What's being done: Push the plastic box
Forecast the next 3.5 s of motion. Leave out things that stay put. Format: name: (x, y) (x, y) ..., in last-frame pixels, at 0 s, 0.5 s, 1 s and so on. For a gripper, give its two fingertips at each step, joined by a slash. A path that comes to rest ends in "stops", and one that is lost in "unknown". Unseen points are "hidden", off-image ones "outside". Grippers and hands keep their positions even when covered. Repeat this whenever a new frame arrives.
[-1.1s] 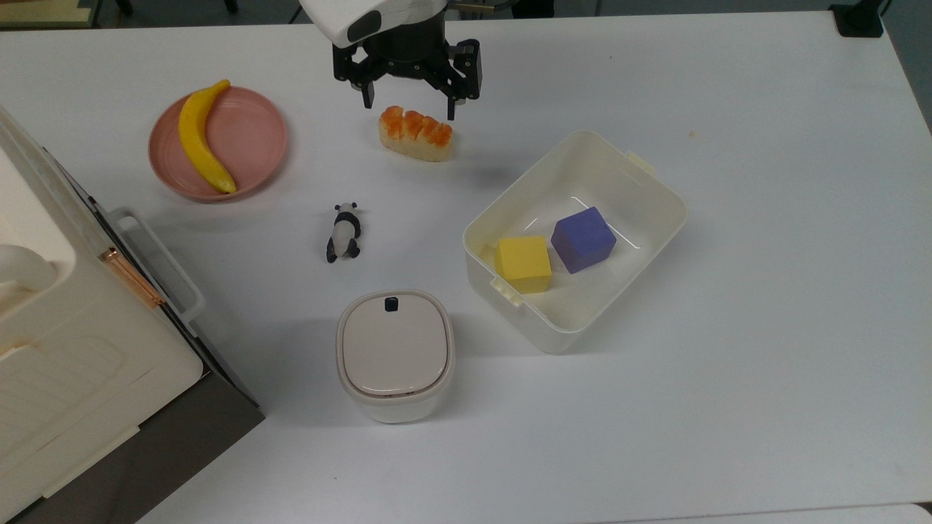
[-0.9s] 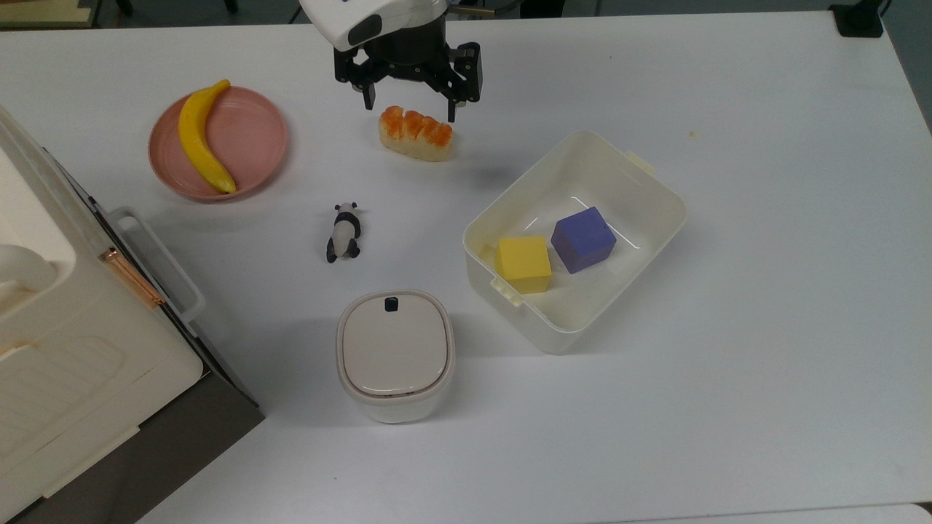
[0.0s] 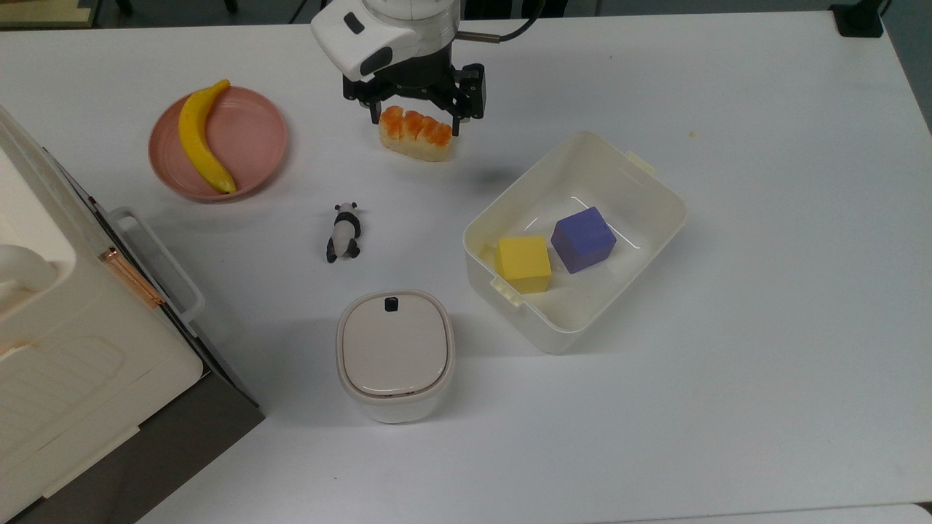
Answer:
translucent plastic box: (574, 240) (574, 240) (574, 240) (574, 240) (574, 240) (579, 243) (601, 253) (612, 258)
yellow cube: (524, 263) (524, 263) (524, 263) (524, 263) (524, 263) (530, 267) (553, 280) (562, 285)
purple cube: (582, 240) (582, 240) (582, 240) (582, 240) (582, 240) (587, 241) (604, 247) (612, 250)
gripper: (380, 119)/(453, 130) (379, 119)/(451, 131) (379, 122)/(451, 133) (391, 140)/(459, 119) (441, 176)/(492, 139) (468, 228)/(511, 190) (497, 260)/(529, 217) (461, 241)/(505, 199)

